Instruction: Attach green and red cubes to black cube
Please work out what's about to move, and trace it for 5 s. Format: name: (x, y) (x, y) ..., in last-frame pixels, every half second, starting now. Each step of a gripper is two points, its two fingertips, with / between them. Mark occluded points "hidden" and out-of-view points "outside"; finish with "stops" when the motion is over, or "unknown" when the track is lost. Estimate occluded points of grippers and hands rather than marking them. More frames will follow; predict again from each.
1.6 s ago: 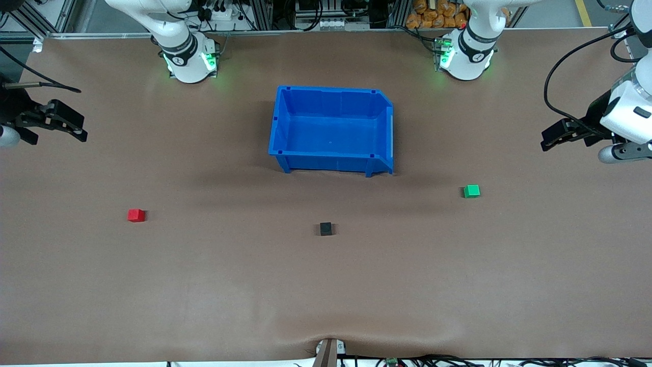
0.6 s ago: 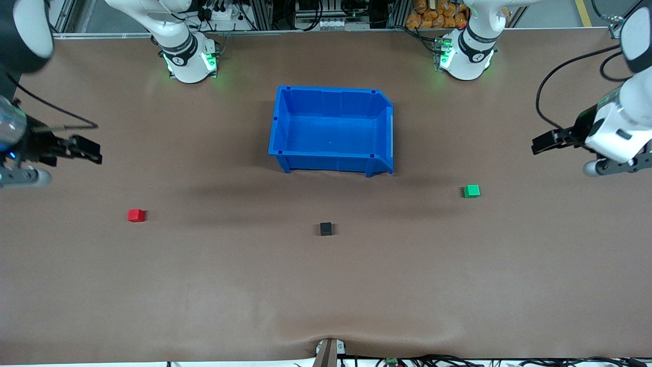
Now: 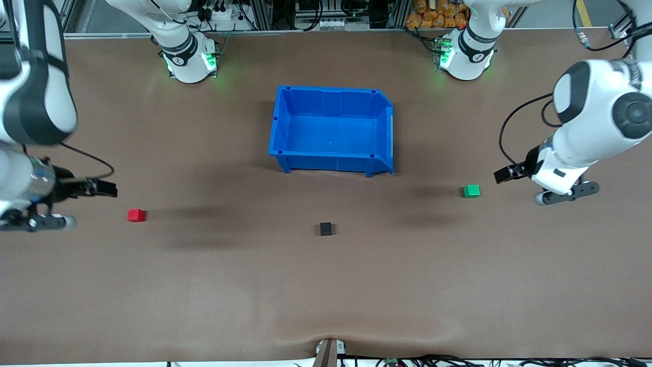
red cube: (135, 215) (135, 215) (135, 215) (135, 215) (135, 215) (135, 215) (135, 219) (199, 221) (261, 223) (300, 226) (314, 227)
green cube: (472, 191) hidden hidden hidden (472, 191) (472, 191) (467, 200) (433, 215) (399, 228) (361, 229) (348, 232)
robot's left gripper: (501, 180)/(532, 172) (478, 189)/(505, 182) (467, 193)/(492, 188) (464, 195)/(487, 189) (467, 195)/(482, 191) (469, 196)/(480, 193) (468, 207)/(477, 201) (451, 222)/(457, 213) (405, 233)/(406, 222) (366, 233)/(365, 222) (353, 237)/(352, 225)
robot's right gripper: (79, 194)/(115, 193) (110, 210)/(138, 212) (117, 223)/(143, 226) (117, 228)/(142, 229) (123, 223)/(140, 223) (128, 219)/(144, 219) (127, 224)/(139, 225) (190, 223)/(197, 231) (257, 220)/(261, 231) (298, 223)/(300, 234) (311, 223)/(312, 234)

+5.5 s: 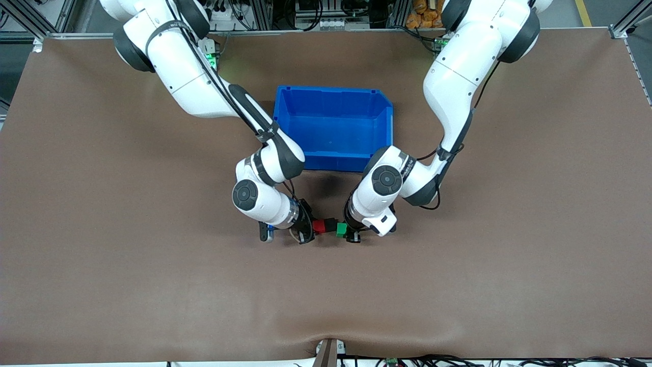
robot's left gripper: (347, 233)/(346, 222) (347, 233)/(346, 222) (346, 232)/(345, 221) (342, 230)/(342, 219) (340, 229)/(339, 218) (338, 227)/(338, 216) (339, 233)/(338, 210) (366, 237)/(368, 212) (432, 227)/(451, 200) (499, 198)/(529, 177) (541, 158)/(581, 146)
robot's right gripper: (316, 222)/(317, 233) (316, 222)/(317, 233) (316, 222)/(316, 233) (314, 222)/(315, 237) (303, 224)/(304, 251) (290, 224)/(293, 251) (279, 225)/(284, 253) (210, 246)/(233, 265) (115, 262)/(147, 269) (53, 191)/(92, 198) (54, 148)/(94, 146)

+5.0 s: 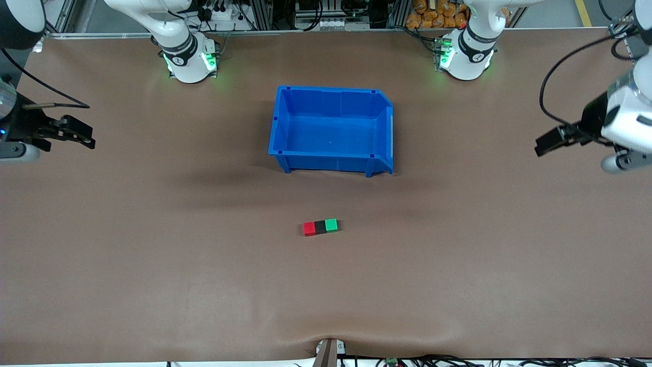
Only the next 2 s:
robot's left gripper: (541, 153)/(581, 142) (540, 127)/(581, 117) (539, 118)/(581, 109) (543, 117)/(585, 108) (543, 118)/(586, 110)
robot's right gripper: (52, 148)/(92, 145) (23, 143)/(69, 141) stops

